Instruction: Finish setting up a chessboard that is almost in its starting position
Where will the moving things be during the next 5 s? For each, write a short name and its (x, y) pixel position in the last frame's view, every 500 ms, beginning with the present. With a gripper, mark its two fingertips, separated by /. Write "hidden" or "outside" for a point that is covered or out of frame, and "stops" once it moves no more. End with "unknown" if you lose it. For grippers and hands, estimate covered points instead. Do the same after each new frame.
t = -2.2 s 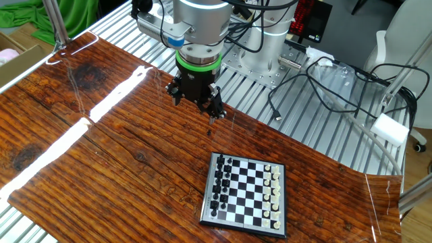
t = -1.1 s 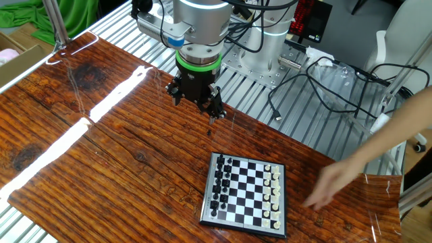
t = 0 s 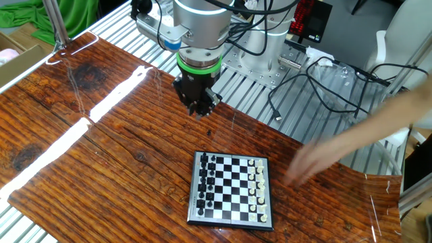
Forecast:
gripper: (200, 118)/(192, 113) (196, 116)/(196, 116) (200, 120)/(200, 120) (204, 120)/(204, 120) (206, 119)/(206, 119) (206, 122)/(206, 122) (211, 121)/(211, 121) stops

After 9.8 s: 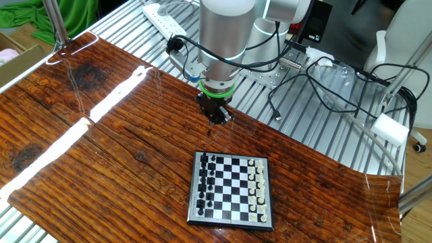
gripper: (214, 123)/(214, 123) (215, 126)/(215, 126) (215, 127)/(215, 127) (216, 128)/(214, 126) (218, 131)/(210, 123) (218, 131)/(210, 123) (218, 131)/(210, 123) (218, 131)/(210, 123) (218, 129)/(210, 121) (221, 129)/(206, 114) (223, 129)/(205, 112)

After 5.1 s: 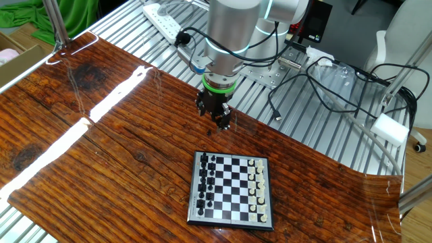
gripper: (221, 129)/(204, 113) (220, 130)/(207, 119) (218, 129)/(208, 119) (216, 130)/(208, 122) (216, 131)/(208, 123) (217, 133)/(208, 125) stops

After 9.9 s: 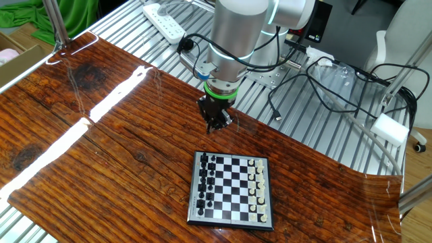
black chess pawn: (208, 131) (207, 130) (207, 130) (204, 131) (203, 133) (203, 134) (203, 136) stops
gripper: (213, 128)/(212, 127) (214, 127)/(213, 126) (212, 127)/(211, 126) (210, 129)/(209, 128) (208, 131)/(207, 130) (208, 134)/(207, 133) (208, 134)/(207, 133) (208, 138)/(207, 137) stops

